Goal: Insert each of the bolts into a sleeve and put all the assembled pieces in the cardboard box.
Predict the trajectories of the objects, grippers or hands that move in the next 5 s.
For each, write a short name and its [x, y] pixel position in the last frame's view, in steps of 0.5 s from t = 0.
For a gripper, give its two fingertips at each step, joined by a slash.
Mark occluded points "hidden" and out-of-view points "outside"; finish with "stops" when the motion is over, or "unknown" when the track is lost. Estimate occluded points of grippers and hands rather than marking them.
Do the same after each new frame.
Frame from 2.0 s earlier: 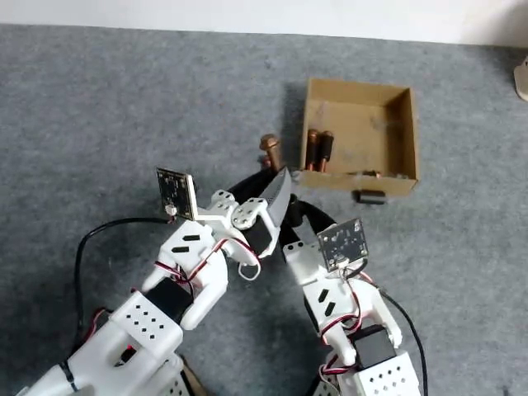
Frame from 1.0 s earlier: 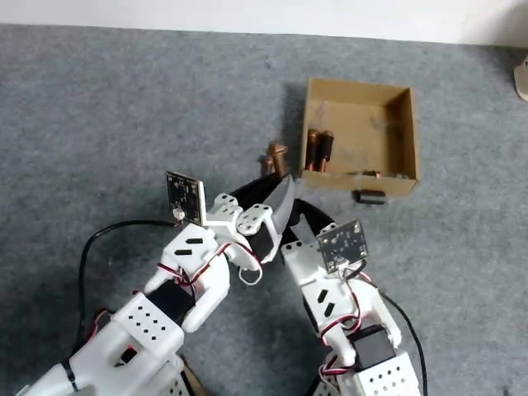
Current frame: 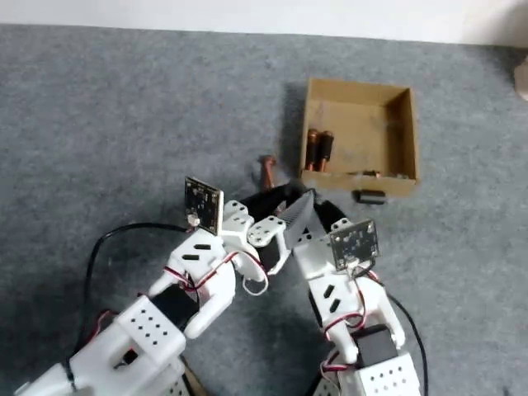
black sleeve: [304, 208] [291, 225] [291, 231] [291, 231] [291, 231] [291, 231] [291, 231] [288, 231] [291, 232] [299, 222] [306, 211]
left gripper: [299, 184]/[313, 190] [247, 157]/[267, 157] [219, 177]/[238, 173] [209, 175]/[228, 171] [205, 177]/[224, 172] [205, 178]/[224, 173] [205, 178]/[224, 173] [205, 178]/[224, 173] [205, 178]/[224, 173] [204, 180]/[224, 175] [209, 181]/[227, 178]
right gripper: [296, 204]/[311, 200] [291, 214]/[302, 209] [290, 229]/[300, 225] [291, 237]/[306, 233] [289, 237]/[311, 232] [289, 231]/[314, 229] [288, 225]/[314, 228] [282, 229]/[306, 233] [284, 233]/[302, 235] [291, 221]/[308, 222] [298, 207]/[315, 208]

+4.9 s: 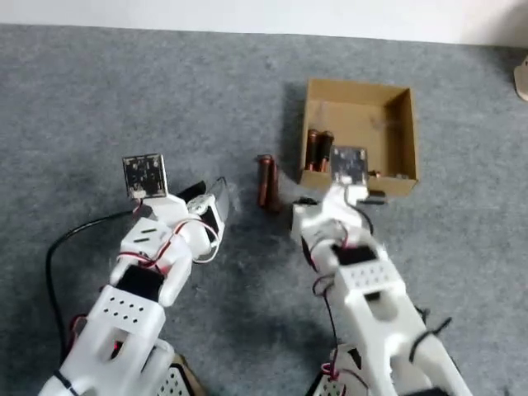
copper bolt: [265, 180] [265, 180] [265, 180] [263, 170] [261, 157] [259, 144] [258, 137] [258, 136] [273, 147] [276, 149] [279, 151]
black sleeve: [305, 211] [310, 208] [316, 204] [311, 207] [303, 211] [295, 215] [287, 201] [285, 196] stops
left gripper: [204, 181]/[223, 177] [228, 181]/[245, 179] [252, 180]/[268, 180] [256, 169]/[271, 170] [256, 156]/[269, 156] [256, 143]/[267, 142] [254, 137]/[266, 137] [254, 137]/[267, 139] [268, 149]/[282, 151] [270, 151]/[283, 154] [273, 154]/[286, 157]
right gripper: [297, 208]/[314, 209] [302, 203]/[319, 203] [306, 198]/[324, 197] [300, 201]/[318, 199] [292, 206]/[309, 203] [284, 210]/[300, 206] [276, 192]/[294, 187] [274, 190]/[292, 182] [275, 192]/[293, 185] [274, 192]/[291, 187] [275, 194]/[292, 189]

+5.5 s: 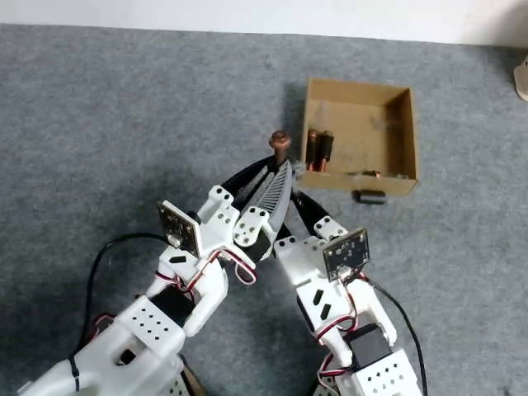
copper bolt: [281, 153] [281, 165] [280, 176] [282, 187] [285, 197] [310, 198] [327, 126] [335, 141] [340, 150] stops
black sleeve: [284, 198] [285, 198] [286, 199] [286, 200] [286, 200] [310, 200] [327, 128] [335, 143] [340, 153] stops
left gripper: [276, 157]/[288, 161] [275, 166]/[288, 169] [275, 175]/[288, 177] [252, 176]/[274, 180] [223, 176]/[257, 181] [178, 178]/[210, 174] [179, 182]/[210, 179] [186, 183]/[217, 184] [191, 184]/[222, 186] stops
right gripper: [276, 196]/[293, 191] [277, 195]/[294, 191] [279, 195]/[296, 191] [278, 193]/[298, 189] [276, 191]/[299, 186] [300, 191]/[318, 188] [317, 118]/[335, 116] [327, 139]/[344, 139] [340, 163]/[360, 160] [359, 195]/[384, 179] [367, 207]/[383, 185]

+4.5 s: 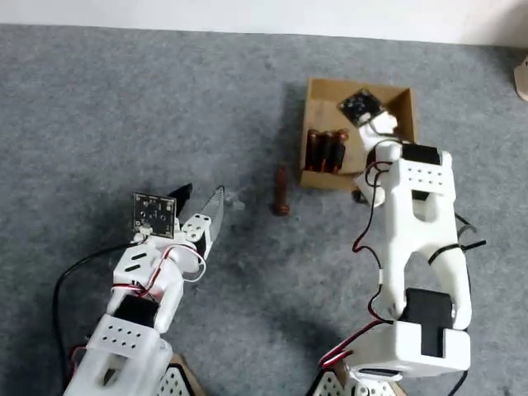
black sleeve: [371, 197] hidden hidden hidden hidden [367, 199] [362, 208] [352, 209] stops
left gripper: [191, 184]/[222, 186] [191, 184]/[222, 186] [191, 184]/[223, 186] [192, 184]/[223, 186] [198, 186]/[229, 189] [219, 192]/[251, 198] [225, 194]/[255, 198] [237, 196]/[259, 200] [257, 193]/[275, 196] [266, 192]/[279, 195] [226, 198]/[233, 205]
right gripper: [359, 195]/[384, 179] [367, 207]/[383, 185] [365, 206]/[378, 186] [367, 201]/[377, 186] [369, 198]/[384, 191] [357, 199]/[376, 200] [351, 206]/[371, 211] [342, 209]/[361, 211] stops

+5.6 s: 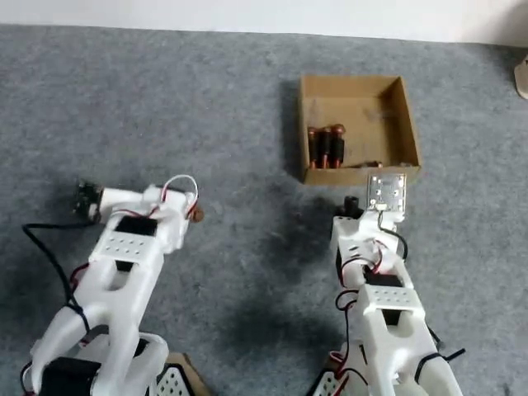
copper bolt: [179, 211] [174, 207] [172, 206] [172, 206] hidden hidden [172, 206] [171, 210] [174, 187] [206, 185] [234, 178]
black sleeve: [351, 209] [351, 212] [351, 213] [350, 213] [349, 213] [348, 213] [347, 213] [346, 213] [346, 213] [317, 219] [296, 220]
left gripper: [179, 205]/[178, 216] [173, 210]/[180, 191] [163, 211]/[175, 210] [156, 210]/[172, 234] [166, 204]/[179, 235] [177, 197]/[186, 236] [179, 196]/[184, 231] [178, 206]/[179, 219] [176, 175]/[185, 181] [204, 170]/[216, 173] [230, 163]/[241, 164]
right gripper: [341, 209]/[361, 211] [340, 212]/[360, 214] [340, 213]/[360, 215] [340, 213]/[359, 215] [339, 213]/[358, 215] [337, 213]/[357, 215] [337, 213]/[356, 215] [335, 214]/[355, 215] [335, 214]/[355, 215] [307, 218]/[325, 216] [285, 220]/[303, 215]

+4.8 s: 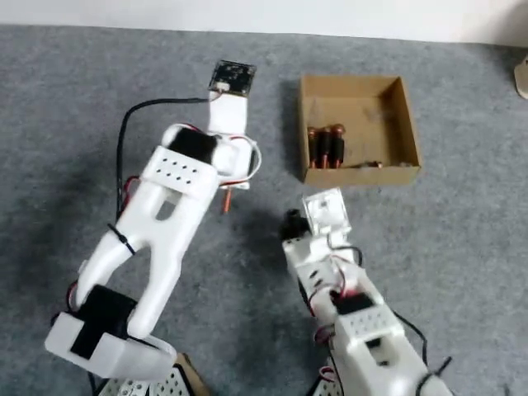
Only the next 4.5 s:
copper bolt: [229, 186] [242, 166] [255, 146] [266, 160] [277, 173] [285, 193] [289, 203] [292, 207] [300, 211] [313, 208]
black sleeve: [295, 223] [296, 217] [296, 210] [296, 211] [296, 211] [294, 213] [294, 213] [296, 213] [301, 215] [313, 211]
left gripper: [226, 171]/[238, 173] [235, 151]/[247, 151] [244, 130]/[257, 128] [255, 144]/[268, 144] [267, 158]/[279, 159] [276, 178]/[288, 181] [282, 189]/[294, 193] [285, 193]/[298, 197] [281, 194]/[316, 221] [258, 183]/[315, 219]
right gripper: [285, 222]/[303, 218] [285, 216]/[303, 211] [285, 210]/[303, 205] [285, 211]/[303, 205] [285, 211]/[303, 205] [284, 211]/[300, 205] [284, 210]/[301, 205] [287, 210]/[304, 205] [291, 209]/[310, 204] [303, 203]/[324, 199]

